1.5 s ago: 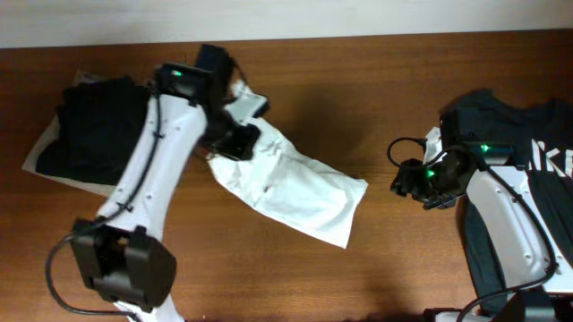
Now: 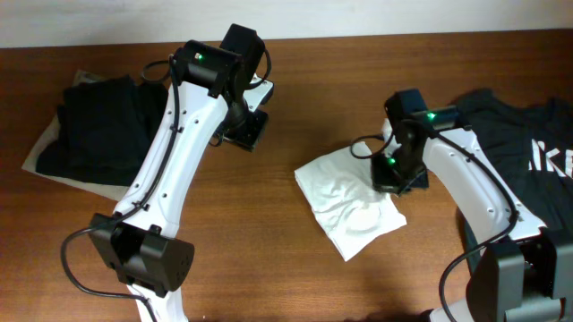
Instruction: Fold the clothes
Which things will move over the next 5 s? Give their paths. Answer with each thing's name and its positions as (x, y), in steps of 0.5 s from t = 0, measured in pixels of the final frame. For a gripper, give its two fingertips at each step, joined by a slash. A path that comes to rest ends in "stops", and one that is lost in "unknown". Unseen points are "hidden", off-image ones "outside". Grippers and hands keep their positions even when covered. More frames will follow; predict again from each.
white garment: (349, 199) (349, 199) (349, 199) (363, 209) (167, 89) (115, 108) stops
robot's left gripper: (234, 137)/(253, 144) (248, 129)/(260, 133) (280, 127)/(305, 138) (339, 187)/(340, 188) (163, 82)/(163, 82) (20, 96)/(57, 79) (138, 127)/(197, 159) (143, 129)/(200, 159) stops
robot's right gripper: (382, 189)/(384, 189) (372, 173)/(376, 174) (370, 217)/(372, 218) (370, 217)/(372, 217) (384, 179)/(388, 180) (388, 145)/(401, 147) (425, 182)/(481, 168) (437, 185)/(498, 174) (417, 205)/(467, 204) (401, 197)/(446, 196) (401, 197)/(445, 196)

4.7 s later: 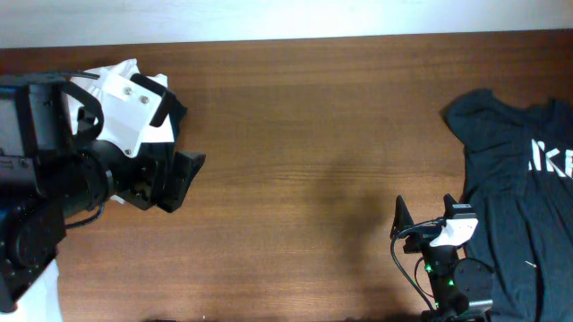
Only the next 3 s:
robot's left gripper: (142, 129)/(200, 159) (142, 129)/(200, 159) (125, 89)/(192, 122) (170, 194)/(219, 213) (178, 202)/(223, 221) stops

